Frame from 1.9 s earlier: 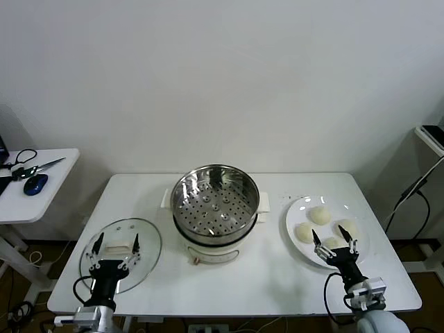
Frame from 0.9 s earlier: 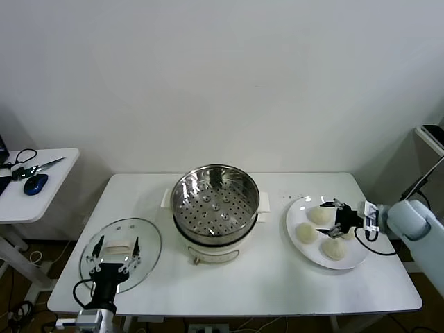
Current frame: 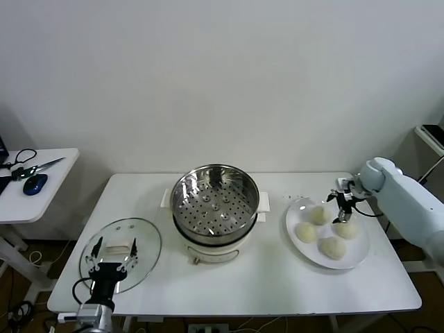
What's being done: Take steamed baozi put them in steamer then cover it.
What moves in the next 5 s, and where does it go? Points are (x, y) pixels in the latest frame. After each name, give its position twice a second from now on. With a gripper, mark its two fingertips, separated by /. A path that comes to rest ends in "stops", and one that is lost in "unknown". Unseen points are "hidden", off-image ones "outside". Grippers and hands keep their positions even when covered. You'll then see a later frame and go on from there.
white baozi: (320, 215) (320, 215) (320, 213) (320, 205) (291, 163) (239, 161) (226, 175) (213, 189) stops
robot's left gripper: (102, 236)/(134, 238) (100, 238)/(133, 239) (100, 240)/(132, 241) (99, 241)/(132, 241) (101, 243)/(133, 243) (99, 245)/(132, 245) (100, 245)/(132, 245) (100, 248)/(133, 248) (101, 249)/(133, 249) stops
robot's right gripper: (326, 205)/(331, 227) (319, 207)/(324, 228) (320, 211)/(325, 228) (314, 189)/(321, 206) (269, 153)/(285, 167) (222, 165)/(242, 171) (206, 183)/(226, 184) (204, 190)/(226, 192) (206, 179)/(231, 182) (252, 166)/(271, 184) (308, 200)/(318, 223)

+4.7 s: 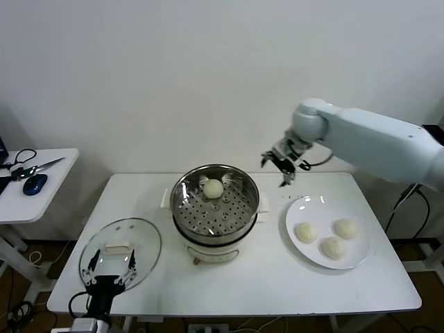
white baozi: (306, 232) (306, 232) (306, 232) (306, 232) (305, 230) (299, 196) (263, 166) (216, 174) (197, 197) (196, 201) (194, 206)
robot's left gripper: (100, 249)/(133, 249) (95, 253)/(129, 252) (94, 255)/(128, 255) (95, 258)/(129, 258) (97, 258)/(130, 258) (101, 258)/(134, 259) (106, 256)/(139, 257) (107, 254)/(140, 255) stops
robot's right gripper: (282, 177)/(297, 199) (315, 212)/(324, 235) (311, 221)/(317, 243) (305, 224)/(311, 245) (305, 222)/(309, 240) (296, 182)/(300, 200) (250, 155)/(254, 173) (207, 173)/(211, 192) (193, 196)/(197, 215) (193, 197)/(198, 220) (220, 178)/(226, 201)

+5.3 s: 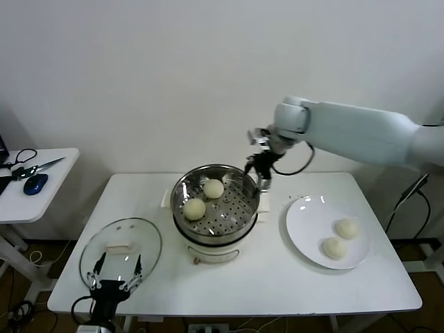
white baozi: (334, 248) (334, 248) (334, 248) (334, 248) (334, 246) (319, 215) (287, 212) (251, 217) (216, 222) stops
robot's left gripper: (106, 251)/(140, 253) (106, 251)/(140, 253) (103, 257)/(137, 258) (103, 259)/(137, 260) (102, 260)/(137, 260) (103, 261)/(137, 262) (103, 263)/(137, 264) stops
robot's right gripper: (261, 178)/(269, 201) (322, 211)/(331, 236) (334, 232)/(343, 256) (331, 236)/(340, 260) (330, 239)/(338, 258) (311, 206)/(324, 223) (261, 174)/(281, 184) (217, 200)/(240, 202) (206, 225)/(229, 225) (203, 224)/(231, 223) (223, 183)/(249, 193)

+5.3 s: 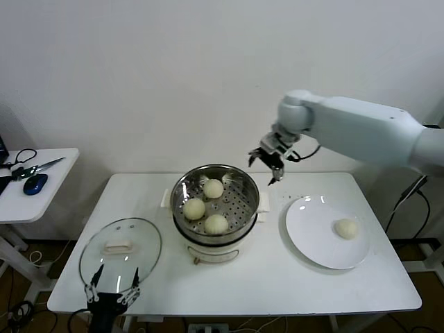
white baozi: (346, 228) (346, 228) (346, 228) (346, 228) (346, 228) (333, 208) (304, 177) (254, 164) (236, 187) (236, 196) (236, 202)
robot's left gripper: (104, 264)/(138, 266) (104, 264)/(138, 267) (102, 266)/(136, 268) (101, 265)/(135, 267) (102, 265)/(136, 267) (104, 266)/(138, 268) (115, 258)/(148, 261) (126, 256)/(158, 260) (125, 256)/(157, 261) (127, 255)/(159, 260) (127, 253)/(159, 258)
robot's right gripper: (262, 167)/(278, 188) (324, 192)/(334, 215) (348, 213)/(356, 235) (346, 218)/(353, 240) (345, 222)/(351, 242) (341, 211)/(347, 230) (300, 163)/(303, 181) (246, 158)/(250, 177) (237, 181)/(241, 200) (236, 194)/(241, 213) (236, 189)/(241, 210)

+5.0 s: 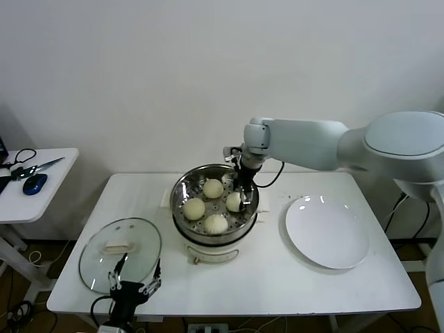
glass lid with white handle: (120, 255) (120, 255) (120, 255) (120, 255) (120, 255) (120, 255) (120, 255) (120, 255) (116, 252) (111, 249) (104, 234)
robot's left gripper: (127, 253)/(159, 258) (127, 252)/(159, 257) (118, 247)/(152, 252) (110, 240)/(143, 248) (113, 238)/(133, 256) (123, 235)/(127, 254) (122, 228)/(122, 246) (119, 221)/(119, 239) (120, 226)/(121, 234) (116, 226)/(117, 227) (98, 212)/(99, 213)
robot's right gripper: (236, 189)/(241, 210) (237, 176)/(241, 199) (246, 150)/(241, 174) (278, 145)/(261, 163) (312, 170)/(291, 181) (339, 197)/(316, 205) (349, 207)/(325, 213) (350, 211)/(325, 217) (348, 213)/(324, 220) (349, 215)/(325, 222) (351, 212)/(327, 219)

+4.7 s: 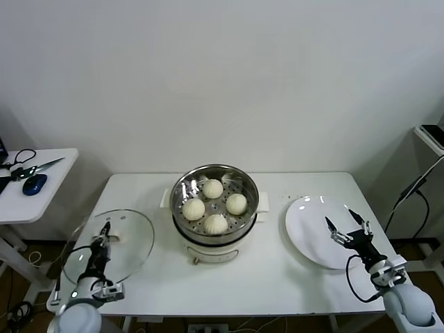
glass lid with white handle: (108, 247) (101, 226) (132, 203) (184, 195) (212, 197) stops
robot's left gripper: (110, 222)/(110, 223) (92, 202)/(93, 203) (128, 166)/(128, 168) (184, 163)/(185, 165) (211, 168)/(212, 170) (214, 168)/(214, 170) (216, 172)/(216, 174) (215, 173)/(215, 175) (214, 173)/(214, 176) (210, 170)/(213, 185) (187, 172)/(195, 193)

